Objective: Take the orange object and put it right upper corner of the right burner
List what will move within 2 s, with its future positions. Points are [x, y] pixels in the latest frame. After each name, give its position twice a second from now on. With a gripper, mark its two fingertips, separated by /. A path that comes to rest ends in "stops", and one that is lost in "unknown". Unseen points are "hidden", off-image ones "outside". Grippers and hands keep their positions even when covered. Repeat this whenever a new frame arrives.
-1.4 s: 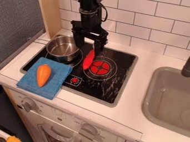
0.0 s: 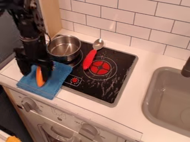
orange toy carrot: [42, 75] [40, 73] [55, 62] [99, 51] [115, 53]
black robot gripper: [26, 74]/[46, 81] [32, 75]/[47, 79] [49, 64]/[63, 68] [91, 53]/[106, 57] [105, 57]/[122, 63]

